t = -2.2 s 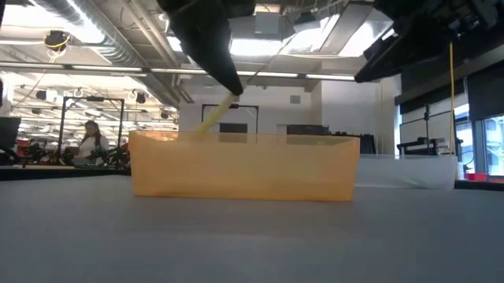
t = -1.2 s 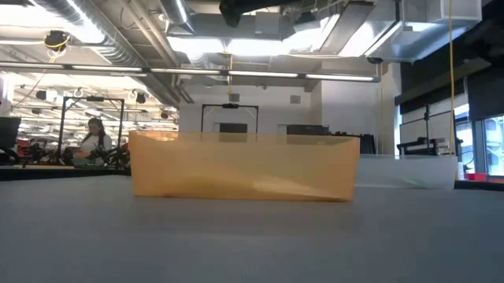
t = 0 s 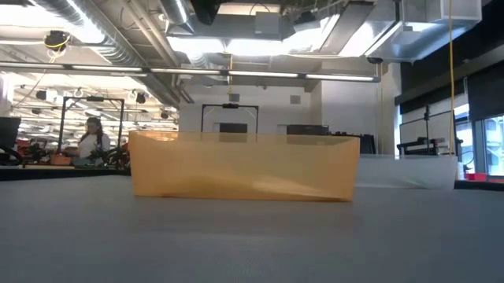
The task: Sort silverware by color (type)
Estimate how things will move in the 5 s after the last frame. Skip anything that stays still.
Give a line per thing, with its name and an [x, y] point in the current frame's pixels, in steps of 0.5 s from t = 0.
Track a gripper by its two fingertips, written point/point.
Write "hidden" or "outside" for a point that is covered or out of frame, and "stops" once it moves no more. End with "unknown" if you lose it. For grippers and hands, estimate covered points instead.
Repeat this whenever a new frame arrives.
robot's left gripper: outside outside outside outside outside outside [148, 30]/[145, 12] outside outside outside outside
robot's right gripper: outside outside [338, 35]/[337, 36] [284, 87]/[284, 87] [276, 134]/[277, 134] [283, 109]/[284, 109] [316, 92]/[306, 91] [375, 44]/[351, 53] [381, 45]/[357, 57] stops

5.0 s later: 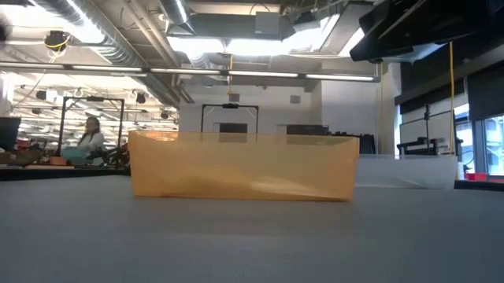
thin metal utensil with yellow end: hidden [125, 35] [228, 72] [253, 116] hidden hidden hidden hidden hidden hidden hidden
robot's left gripper: outside [158, 10]/[157, 8] [239, 80]/[239, 80] [257, 107]/[257, 107] [250, 109]/[254, 112] [235, 94]/[236, 93] [171, 70]/[170, 69] [148, 63]/[148, 62] [133, 66]/[133, 65] [128, 61]/[128, 61] [129, 63]/[128, 62]
robot's right gripper: [378, 47]/[354, 58] [391, 50]/[363, 61] [385, 73]/[360, 75] [360, 100]/[343, 97] [354, 104]/[339, 101] [371, 96]/[357, 95] [374, 62]/[373, 62] [397, 60]/[397, 60] [416, 61]/[416, 61] [414, 65]/[414, 65] [414, 67]/[414, 67]

